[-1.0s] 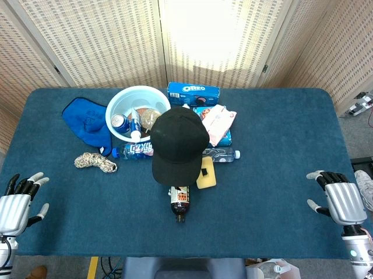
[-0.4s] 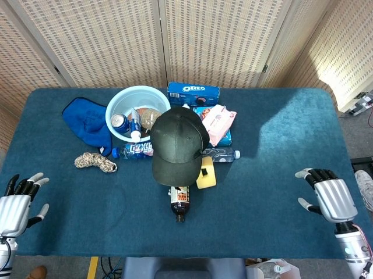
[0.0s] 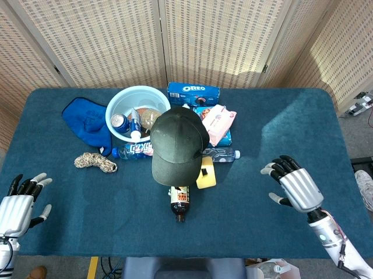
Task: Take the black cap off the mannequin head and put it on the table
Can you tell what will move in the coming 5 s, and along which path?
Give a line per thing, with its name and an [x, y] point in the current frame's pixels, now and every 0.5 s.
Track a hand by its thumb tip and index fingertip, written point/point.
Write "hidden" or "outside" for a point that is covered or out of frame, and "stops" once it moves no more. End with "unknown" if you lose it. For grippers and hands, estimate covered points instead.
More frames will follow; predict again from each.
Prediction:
black cap: [179, 146] [179, 146] [179, 146] [179, 146] [179, 146] [178, 143] [179, 139] [177, 133] [169, 127] [152, 118] [159, 96]
right robot hand: [270, 194]/[261, 171] [232, 189]/[218, 171] [207, 190]/[188, 173] [188, 187]/[171, 176] [182, 184]/[166, 173] [179, 181]/[166, 172] [176, 176]/[164, 167] [169, 168]/[159, 158] [161, 151]/[154, 140] [162, 127]/[156, 116] [170, 103]/[165, 90]

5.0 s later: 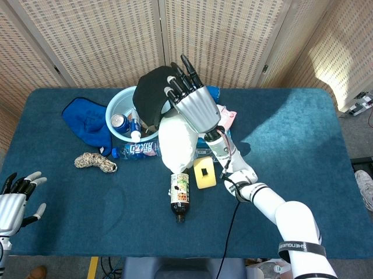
black cap: [159, 96] [190, 73] [237, 84] [252, 101] [255, 122] [257, 134] [258, 146] [256, 152] [250, 151] stops
left robot hand: [44, 204]/[46, 178] [46, 205]/[48, 179] [52, 205]/[55, 180] [54, 205]/[58, 180] [55, 206]/[59, 181] [55, 207]/[59, 182] [56, 208]/[60, 184] [57, 209]/[61, 184] [57, 209]/[61, 185] [54, 209]/[58, 185] [54, 207]/[58, 183]
right robot hand: [170, 103]/[165, 90] [207, 89]/[203, 73] [251, 97]/[248, 84] [263, 110]/[262, 98] [266, 128]/[265, 118] [266, 153]/[265, 141] [264, 177]/[262, 158] [253, 186]/[250, 161] [243, 185]/[238, 155] [245, 187]/[239, 156] [268, 181]/[263, 153]

